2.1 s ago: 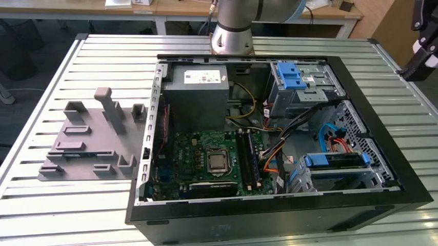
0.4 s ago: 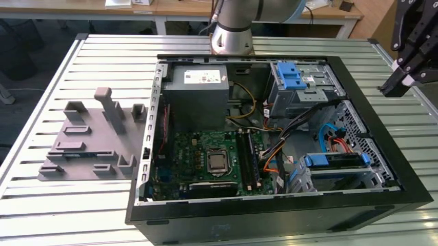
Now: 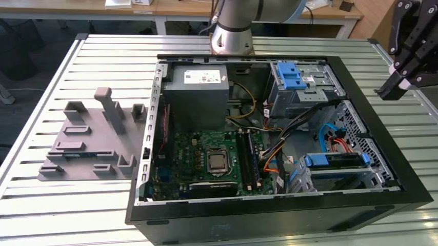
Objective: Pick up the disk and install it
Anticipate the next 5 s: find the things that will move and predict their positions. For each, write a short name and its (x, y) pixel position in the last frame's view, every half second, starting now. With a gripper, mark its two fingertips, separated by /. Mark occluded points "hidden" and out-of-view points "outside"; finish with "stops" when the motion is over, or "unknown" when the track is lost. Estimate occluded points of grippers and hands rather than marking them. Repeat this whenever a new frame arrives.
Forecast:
gripper: (387, 95)/(387, 96) (386, 97)/(386, 97) (385, 97)/(386, 98) (384, 99)/(385, 99) (382, 101)/(382, 101) (381, 103)/(381, 103) (380, 105)/(380, 105) (376, 108)/(377, 109) (371, 112)/(372, 113) (367, 115)/(367, 115) (367, 115)/(367, 115)

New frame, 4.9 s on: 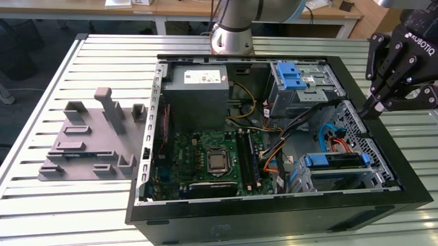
gripper: (367, 115)/(367, 115) (366, 115)/(366, 116) (364, 115)/(364, 116) (361, 115)/(361, 116) (358, 116)/(359, 116) (355, 117)/(356, 117) (352, 120)/(352, 120) (348, 122)/(350, 125) (344, 123)/(347, 130) (342, 122)/(346, 129) (339, 122)/(343, 130)

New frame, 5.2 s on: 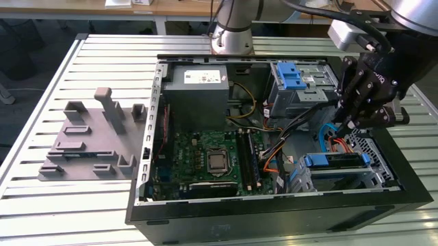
gripper: (338, 123)/(342, 131) (336, 124)/(342, 135) (335, 126)/(340, 137) (336, 131)/(338, 134) (336, 131)/(337, 134) (336, 132)/(338, 135) (336, 136)/(337, 139) (336, 139)/(337, 142) (337, 141)/(338, 144) (337, 144)/(338, 147) (337, 147)/(338, 150)

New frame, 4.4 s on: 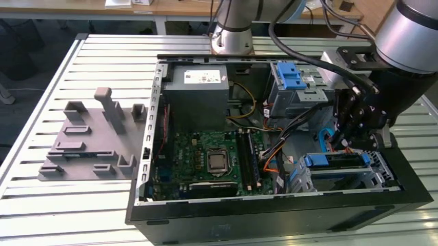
gripper: (337, 144)/(338, 147) (337, 146)/(338, 149) (337, 149)/(339, 152) (337, 150)/(339, 153) stops

